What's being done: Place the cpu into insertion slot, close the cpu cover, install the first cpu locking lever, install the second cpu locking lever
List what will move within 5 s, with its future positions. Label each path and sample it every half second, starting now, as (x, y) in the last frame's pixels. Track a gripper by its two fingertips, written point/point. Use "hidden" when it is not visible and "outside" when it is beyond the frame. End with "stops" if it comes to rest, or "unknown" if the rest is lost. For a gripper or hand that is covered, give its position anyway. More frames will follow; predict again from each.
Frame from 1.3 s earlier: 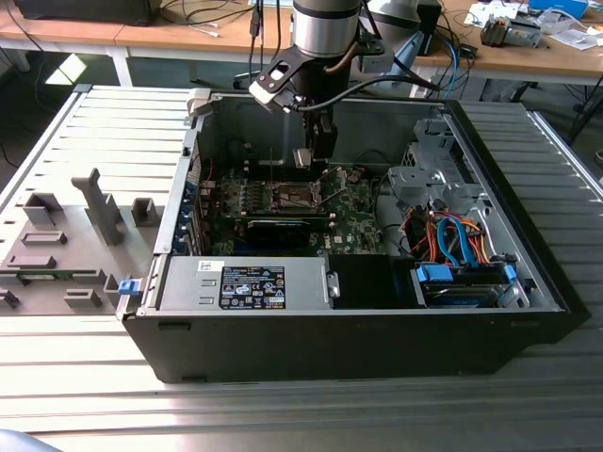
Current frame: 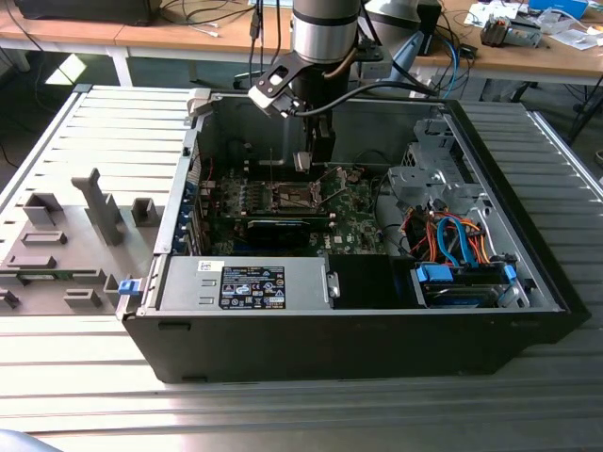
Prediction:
silver cpu chip: (303, 161) (303, 162) (303, 163) (303, 167) (302, 170) (302, 170) stops
gripper: (316, 173)/(313, 155) (316, 173)/(313, 155) (316, 174)/(313, 156) (316, 174)/(312, 156) (315, 181)/(312, 163) (315, 181)/(311, 163) (314, 184)/(311, 167) stops

